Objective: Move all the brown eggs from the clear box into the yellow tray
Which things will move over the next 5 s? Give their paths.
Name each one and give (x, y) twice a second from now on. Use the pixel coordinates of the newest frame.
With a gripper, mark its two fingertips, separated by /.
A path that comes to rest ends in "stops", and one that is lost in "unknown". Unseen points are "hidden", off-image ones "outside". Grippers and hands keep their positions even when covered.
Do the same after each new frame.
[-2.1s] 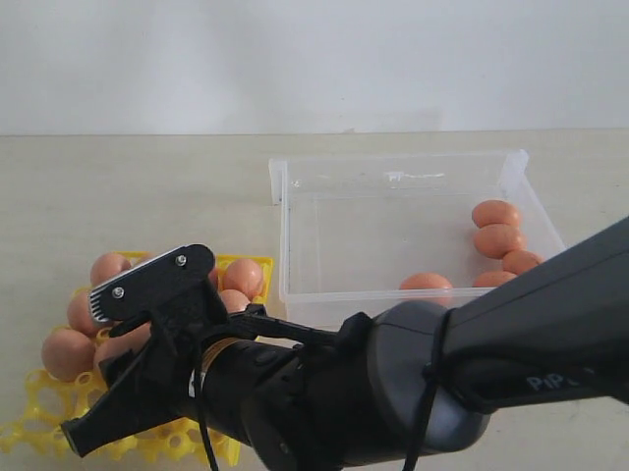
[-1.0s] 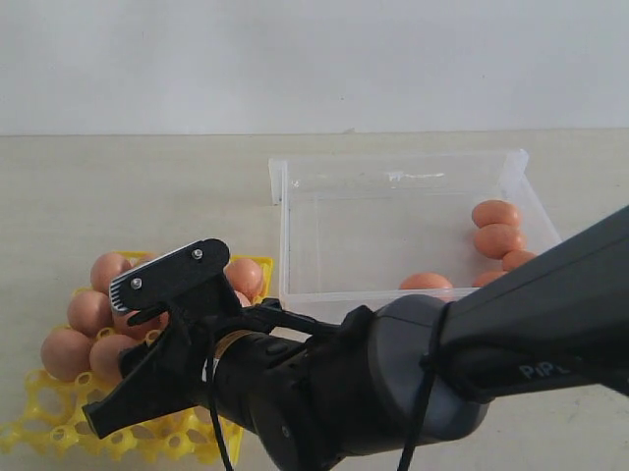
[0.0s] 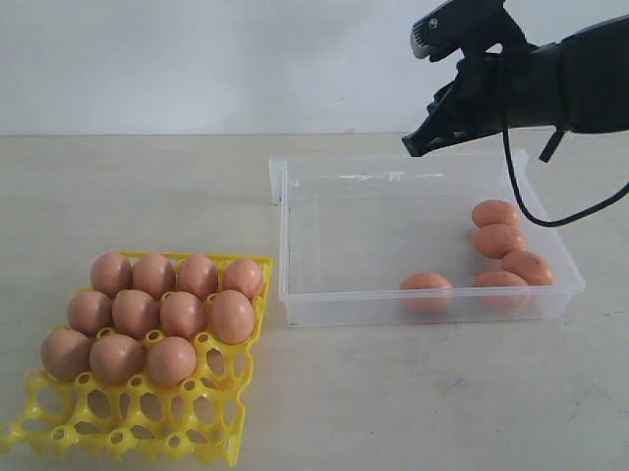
brown egg: (426, 292) (426, 292) (426, 292) (426, 292) (426, 292) (428, 288) (431, 283) (431, 279) hidden (328, 135) (171, 351)
robot's right gripper: (439, 109)/(453, 100) outside (447, 178)/(447, 178) (412, 244)/(416, 207) (401, 272)/(404, 235) (409, 287)/(412, 251) (425, 302)/(431, 268) (420, 299)/(426, 271) (376, 179)/(407, 165) (240, 173)/(278, 150) (138, 378)/(177, 339)

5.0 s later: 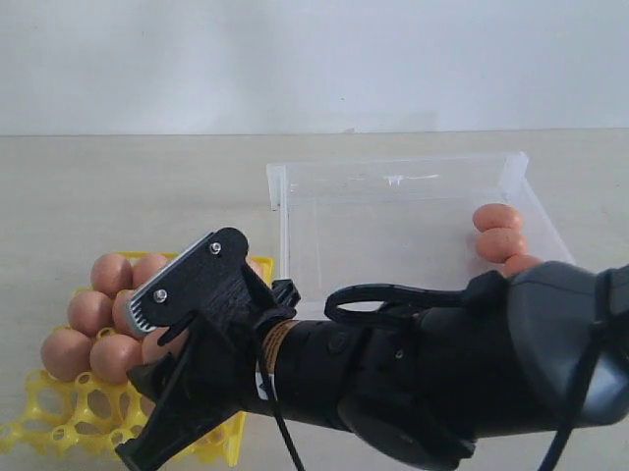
brown egg: (171, 351) (165, 332) (186, 339) (204, 345) (204, 345) (203, 342) (215, 352) (221, 358) stops
robot's right gripper: (138, 378)/(177, 339) (132, 352)/(174, 316) (194, 380)/(228, 344) (187, 358)/(223, 324) (186, 357)/(222, 322) (184, 357)/(223, 319) (181, 288)/(186, 284) (222, 387)/(222, 386) (201, 205)/(201, 205) outside outside

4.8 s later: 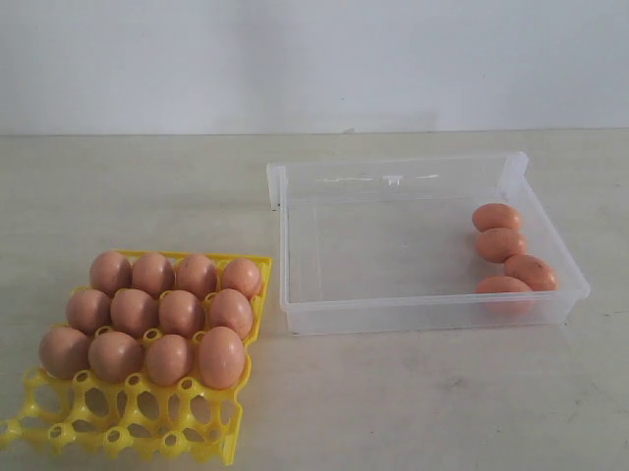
brown egg: (496, 219) (496, 219) (496, 219) (496, 219) (496, 219) (498, 219) (499, 224) (492, 222) hidden (220, 229) (57, 385)
robot's right gripper: outside outside (480, 125)/(480, 125) (510, 194)/(510, 179) (475, 207)/(477, 173) (466, 219)/(472, 187) (487, 231)/(497, 199) (484, 240)/(496, 215) (387, 111)/(419, 100) (180, 279)/(223, 249) (17, 407)/(56, 357)

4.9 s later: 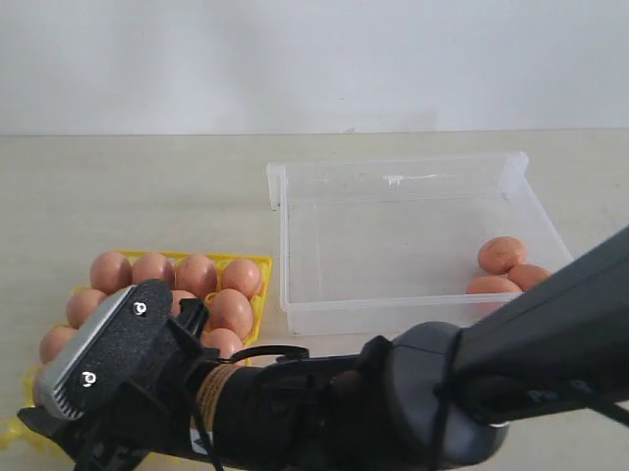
brown egg: (61, 385) (39, 388) (22, 387) (22, 373) (26, 365) hidden (38, 403) stops
robot's right gripper: (35, 417)/(73, 366) outside/(24, 348) outside/(33, 356) outside/(37, 361) outside/(36, 358) outside/(29, 329) (343, 187)/(344, 187) (482, 208)/(488, 196) (477, 232)/(469, 193) (485, 254)/(467, 217) (516, 274)/(500, 239)

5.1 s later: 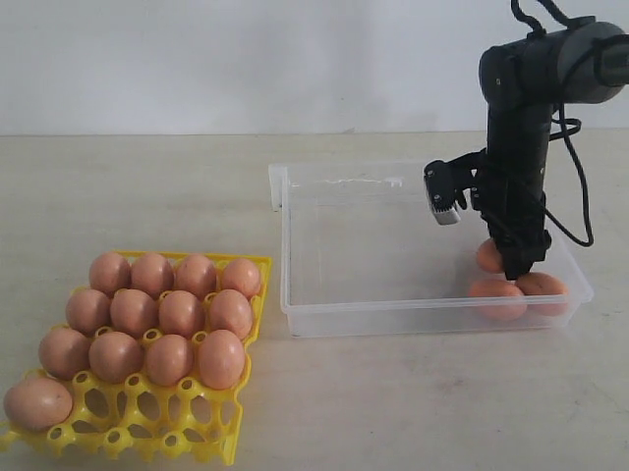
brown egg: (499, 255) (494, 247) (430, 174) (246, 22) (79, 371) (47, 376) (67, 394) hidden hidden hidden hidden
robot's right gripper: (513, 276)/(498, 241) (499, 270)/(492, 245) (406, 171)/(432, 160) (200, 0)/outside (42, 407)/(86, 366) (11, 406)/(53, 370) (47, 431)/(79, 384) (43, 419)/(73, 370) (50, 422)/(78, 372) (65, 430)/(91, 379) (60, 428)/(87, 377)

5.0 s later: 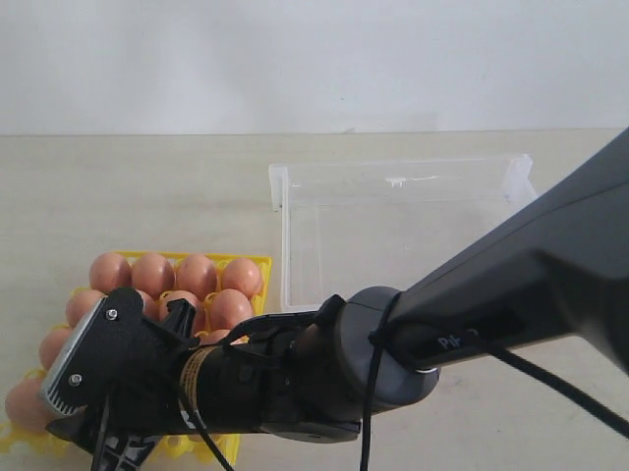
brown egg: hidden hidden hidden (496, 299) (496, 299) (496, 299) (499, 307) (501, 317) (259, 133) (122, 410) hidden
brown egg: hidden hidden (542, 293) (542, 293) (542, 293) (542, 293) (545, 305) (549, 318) hidden (549, 318) (549, 318)
clear plastic box: (427, 248) (427, 248) (427, 248) (427, 248) (427, 248) (427, 248) (428, 257) (429, 267) stops
robot's right gripper: (60, 428)/(87, 377) (67, 430)/(94, 380) (44, 307)/(84, 263) (445, 164)/(477, 148) (448, 238)/(473, 220) (458, 280)/(483, 262) (485, 329)/(507, 308) (482, 326)/(503, 306) (240, 140)/(287, 121) (93, 433)/(146, 397) (107, 434)/(156, 398)

